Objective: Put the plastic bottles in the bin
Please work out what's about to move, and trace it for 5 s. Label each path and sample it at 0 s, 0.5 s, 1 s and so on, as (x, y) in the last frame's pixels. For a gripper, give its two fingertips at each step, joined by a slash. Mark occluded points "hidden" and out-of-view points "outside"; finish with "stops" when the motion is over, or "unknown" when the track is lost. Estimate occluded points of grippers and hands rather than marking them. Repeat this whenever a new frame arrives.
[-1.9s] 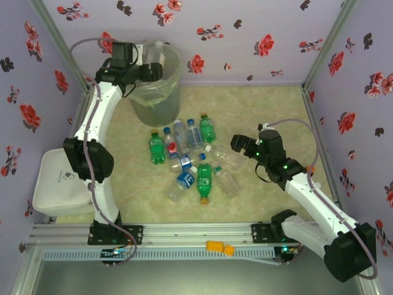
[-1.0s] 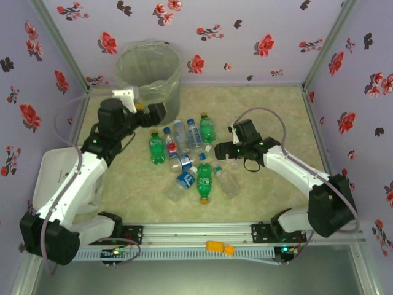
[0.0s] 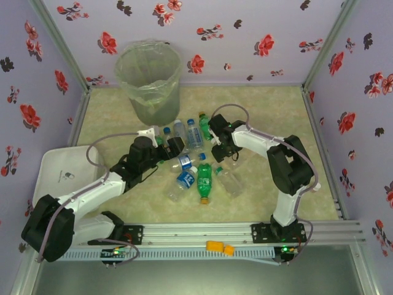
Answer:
clear bottle with white cap: (226, 156) (228, 144) (230, 132) (225, 125) (224, 127) (222, 125) (199, 99) (164, 61) (144, 51) hidden (145, 85)
robot's left gripper: (167, 146)/(182, 140) (178, 145)/(194, 142) (203, 144)/(218, 147) (216, 144)/(229, 148) (219, 142)/(228, 145) (217, 140)/(224, 143) (196, 121)/(205, 124) (157, 72)/(168, 74) (137, 64)/(149, 64) (135, 75)/(156, 73) (124, 79)/(147, 76)
robot's right gripper: (220, 157)/(232, 150) (223, 152)/(233, 147) (223, 133)/(232, 135) (220, 127)/(227, 130) (219, 129)/(226, 133) (218, 124)/(233, 132) (228, 119)/(246, 128) (228, 129)/(246, 138) (230, 133)/(246, 141) (230, 133)/(247, 141) (224, 136)/(241, 143)

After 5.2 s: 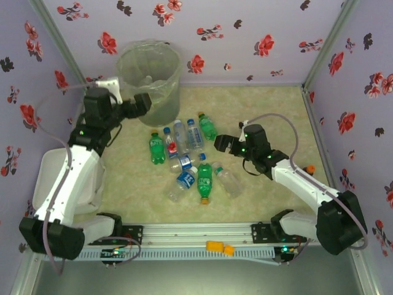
green bottle with yellow cap: (157, 148) (157, 148) (157, 148) (156, 148) (153, 148) (142, 140) (120, 118) (123, 73) (139, 60) (150, 67) (152, 85)
robot's left gripper: (125, 99)/(147, 95) (134, 143)/(152, 135) (145, 151)/(163, 143) (147, 153)/(162, 147) (148, 154)/(161, 150) (142, 151)/(153, 147) (118, 127)/(129, 121) (121, 83)/(133, 80) (138, 63)/(150, 60) (142, 68)/(161, 64) (139, 72)/(160, 68)

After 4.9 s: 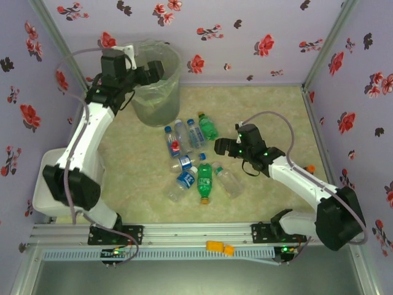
green bottle with yellow cap: (208, 127) (208, 127) (208, 127) (207, 126) (208, 127) (211, 128) (212, 125) (212, 123) (210, 123) (205, 111) (189, 79)
robot's left gripper: (138, 70)/(160, 65) (149, 106)/(168, 104) (162, 153)/(178, 147) (170, 155)/(186, 147) (170, 153)/(186, 146) (176, 136)/(193, 129) (199, 126)/(214, 119) (202, 124)/(216, 117) (205, 123)/(214, 118) (204, 118)/(212, 114) (184, 78)/(191, 74)
robot's right gripper: (219, 144)/(239, 146) (214, 133)/(232, 132) (203, 128)/(217, 125) (206, 134)/(219, 130) (207, 136)/(217, 133) (214, 137)/(226, 134) (212, 136)/(223, 134) (208, 136)/(218, 134) (205, 136)/(215, 135) (203, 134)/(215, 132) (207, 133)/(224, 130)

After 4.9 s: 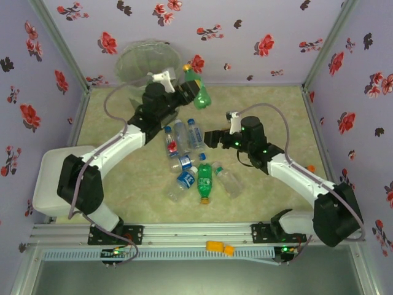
green bottle with yellow cap: (197, 88) (155, 43) (159, 57) (163, 72) (163, 76) stops
clear bottle with green neck band: (228, 180) (228, 180) (228, 180) (228, 180) (227, 180) (227, 180) (227, 177) (228, 172) (220, 157) (207, 137) (201, 136)
robot's left gripper: (190, 86)/(197, 83) (147, 41)/(158, 39) (151, 55)/(161, 55) (146, 63)/(167, 63) (153, 85)/(174, 90) (175, 146)/(194, 146) (184, 146)/(201, 142) (183, 144)/(201, 141) (186, 137)/(202, 134) (192, 136)/(205, 133) (196, 137)/(206, 134)
robot's right gripper: (205, 134)/(222, 131) (218, 136)/(238, 135) (224, 135)/(245, 135) (227, 136)/(248, 138) (226, 160)/(246, 160) (222, 182)/(240, 179) (225, 188)/(242, 185) (224, 185)/(235, 184) (213, 162)/(223, 160) (199, 151)/(208, 148) (194, 151)/(203, 148)

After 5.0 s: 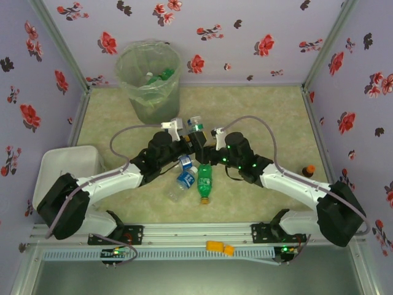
clear bottle with green neck band: (201, 136) (198, 135) (182, 115) (157, 74) (145, 53) (145, 62) (145, 73) stops
green bottle with yellow cap: (204, 183) (204, 183) (204, 183) (204, 183) (204, 183) (204, 183) (204, 183) (205, 183) (207, 183) (214, 175) (212, 158)
robot's left gripper: (196, 137)/(206, 134) (196, 135)/(202, 133) (178, 118)/(184, 115) (147, 68)/(156, 66) (136, 46)/(146, 43) (136, 60)/(157, 56) (126, 81)/(150, 79) (151, 135)/(172, 133) (167, 151)/(186, 148) (173, 147)/(192, 145) (189, 146)/(205, 149)
robot's right gripper: (195, 151)/(204, 148) (192, 152)/(205, 148) (191, 146)/(209, 142) (200, 142)/(221, 141) (208, 142)/(230, 141) (211, 143)/(233, 142) (205, 152)/(226, 150) (196, 165)/(214, 167) (202, 172)/(216, 175) (206, 169)/(217, 172) (206, 138)/(215, 142)

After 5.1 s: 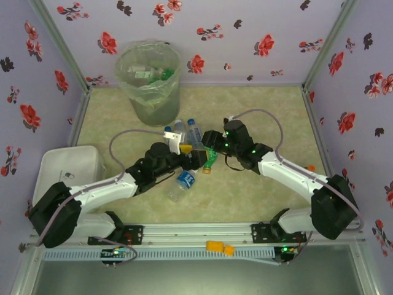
green bottle with yellow cap: (211, 153) (209, 152) (208, 147) (197, 116) (164, 53) (160, 65) (159, 70) stops
robot's left gripper: (193, 147)/(208, 151) (205, 149)/(217, 153) (207, 150)/(215, 152) (199, 119)/(209, 122) (155, 50)/(167, 49) (150, 63)/(166, 61) (148, 69)/(170, 68) (148, 128)/(168, 128) (163, 168)/(183, 171) (171, 184)/(189, 189) (177, 187)/(186, 190)
robot's right gripper: (205, 137)/(213, 141) (202, 136)/(211, 140) (201, 136)/(218, 142) (228, 129)/(248, 135) (231, 142)/(252, 149) (234, 148)/(255, 155) (232, 148)/(252, 154) (221, 148)/(239, 153) (218, 145)/(235, 153) stops

